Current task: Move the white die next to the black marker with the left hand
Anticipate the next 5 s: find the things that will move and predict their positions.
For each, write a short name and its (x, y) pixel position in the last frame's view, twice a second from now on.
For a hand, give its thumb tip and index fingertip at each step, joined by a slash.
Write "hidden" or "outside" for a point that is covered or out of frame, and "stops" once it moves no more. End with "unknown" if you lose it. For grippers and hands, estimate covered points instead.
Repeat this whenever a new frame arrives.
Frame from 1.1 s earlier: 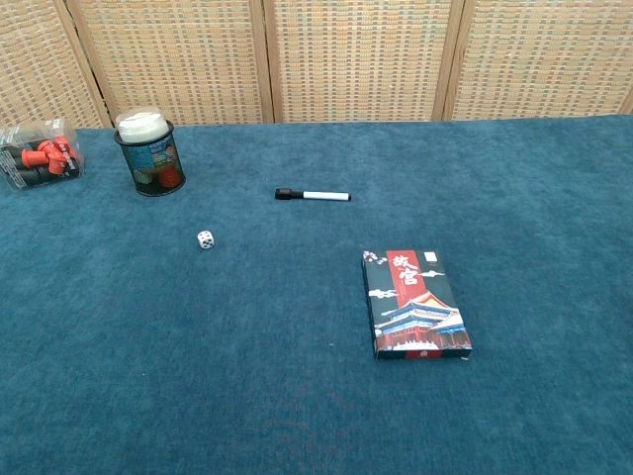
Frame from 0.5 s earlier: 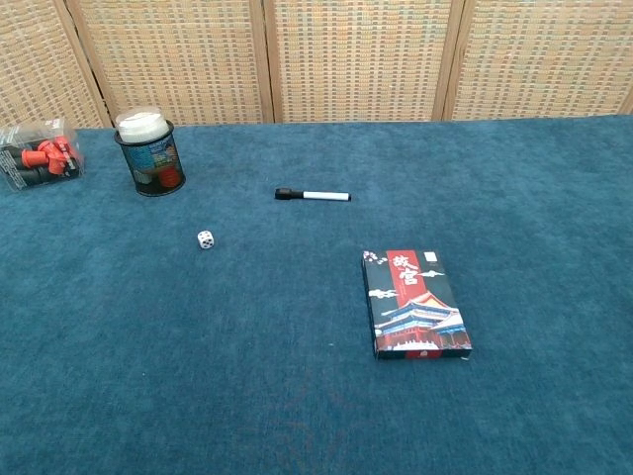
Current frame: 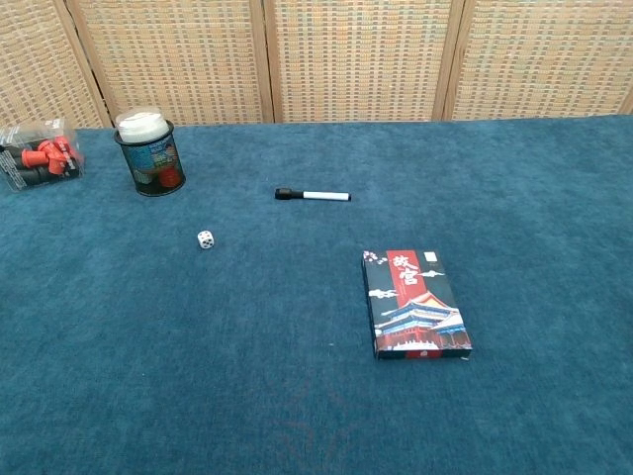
white die: (206, 239) (206, 239) (206, 239) (206, 239) (206, 239) (206, 239) (206, 239) (206, 239) (205, 241) (205, 238) (208, 208)
left robot hand: outside (53, 237)/(101, 151) (120, 234)/(162, 184) (167, 242)/(200, 207) (191, 248)/(218, 221) (200, 246)/(222, 223) (201, 245)/(219, 226) (200, 247)/(215, 230) (200, 248)/(213, 233) (201, 245)/(210, 230) (204, 215)/(212, 199)

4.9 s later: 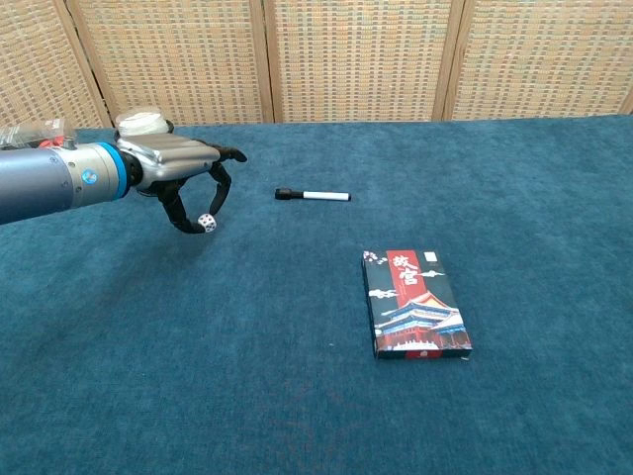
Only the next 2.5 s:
white die: (207, 223) (211, 150) (200, 130) (230, 203) (259, 197) (270, 195)
left robot hand: (203, 230)/(212, 214) (208, 157)/(215, 139) (192, 120)/(203, 95) (173, 137)/(206, 88) (104, 189)/(139, 123) (33, 212)/(45, 135)

